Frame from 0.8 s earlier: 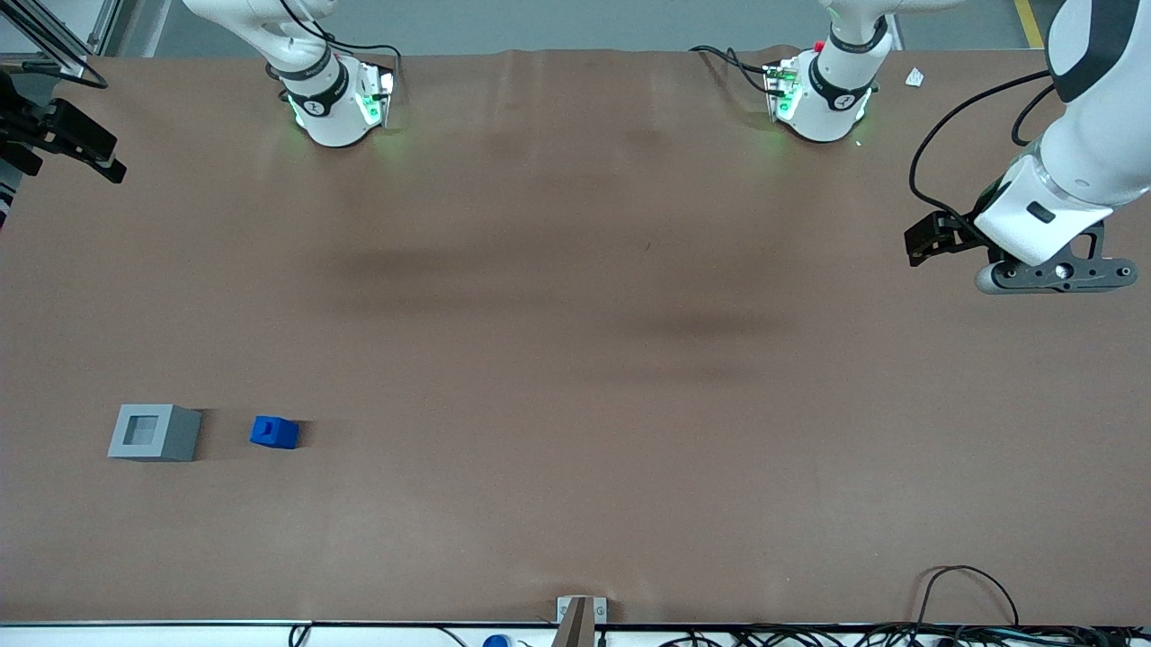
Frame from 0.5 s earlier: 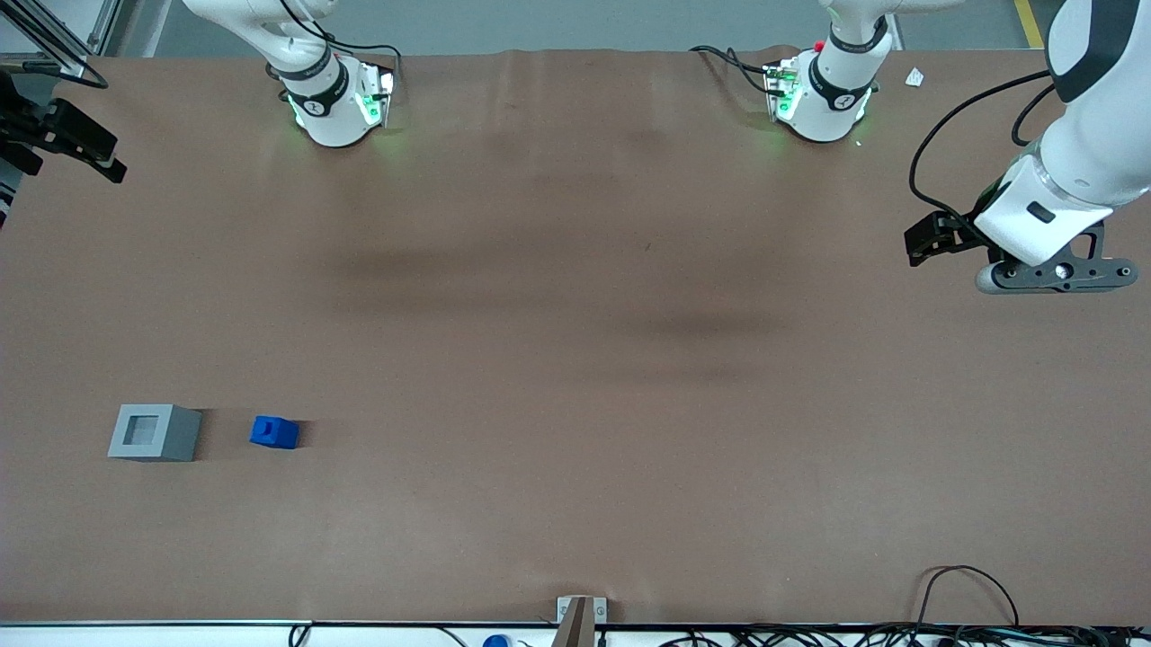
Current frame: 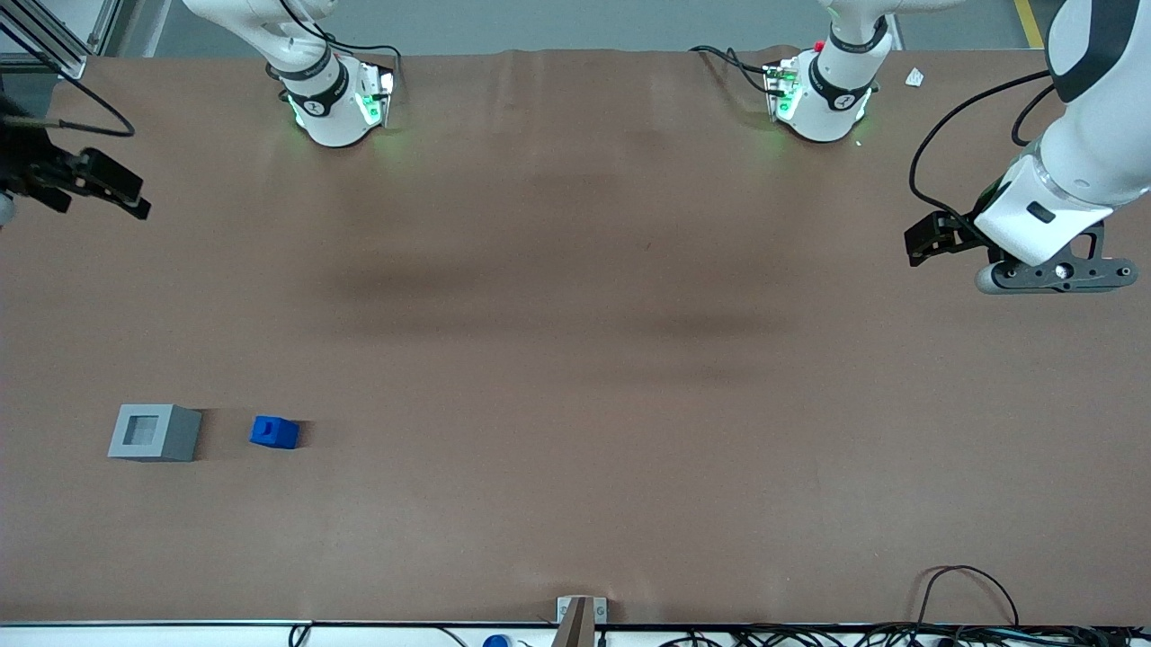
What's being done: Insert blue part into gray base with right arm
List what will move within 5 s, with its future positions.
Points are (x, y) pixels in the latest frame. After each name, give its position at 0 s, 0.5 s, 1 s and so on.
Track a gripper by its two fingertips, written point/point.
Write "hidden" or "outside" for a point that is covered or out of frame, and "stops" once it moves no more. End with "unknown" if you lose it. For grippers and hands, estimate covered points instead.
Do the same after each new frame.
small blue block: (273, 431) (273, 431) (273, 431) (273, 431) (273, 431) (273, 431) (275, 432) (263, 430) (224, 422) (159, 413) (133, 410)
gripper: (73, 207)/(145, 212) (116, 255)/(182, 260) (134, 293)/(196, 299) (167, 330)/(224, 336) (216, 393)/(267, 399) (233, 420)/(282, 426) (252, 432)/(292, 436) (254, 435)/(280, 438) (196, 422)/(224, 425) (130, 417)/(160, 418) (103, 414)/(132, 416)

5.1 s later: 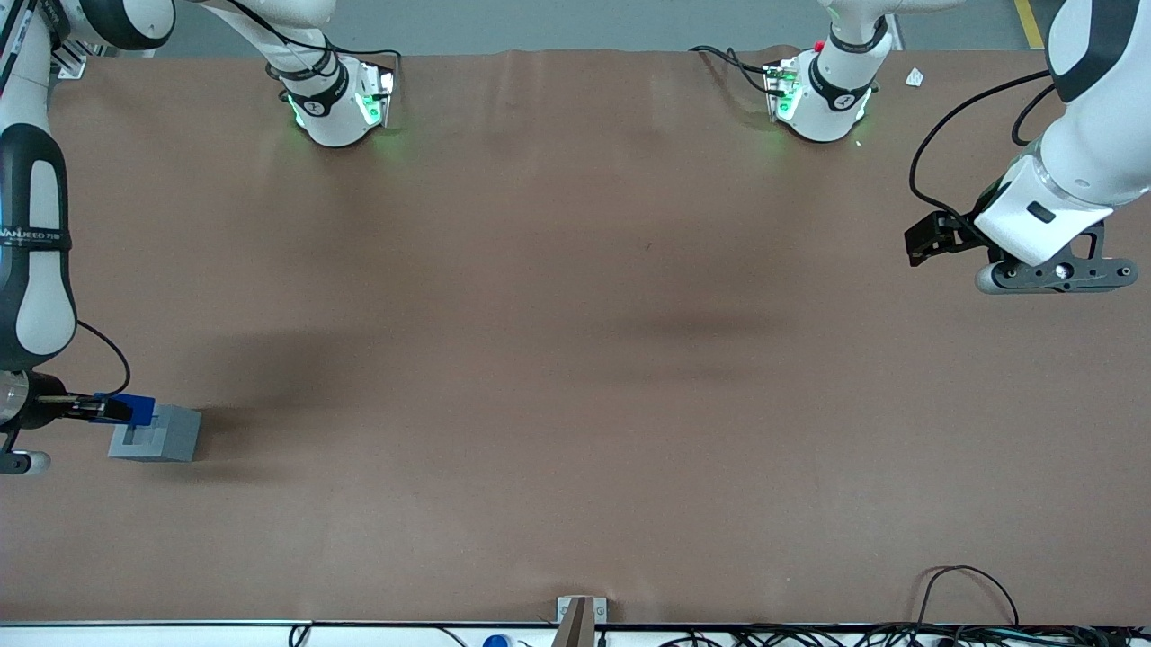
gripper: (101, 413)/(130, 415) (101, 430)/(130, 431) (100, 436)/(128, 437) (99, 434)/(127, 436) (103, 434)/(130, 435) (104, 432)/(131, 433) (104, 431)/(134, 432) (95, 429)/(143, 432) (48, 416)/(102, 420) outside/(50, 361) outside/(64, 229)

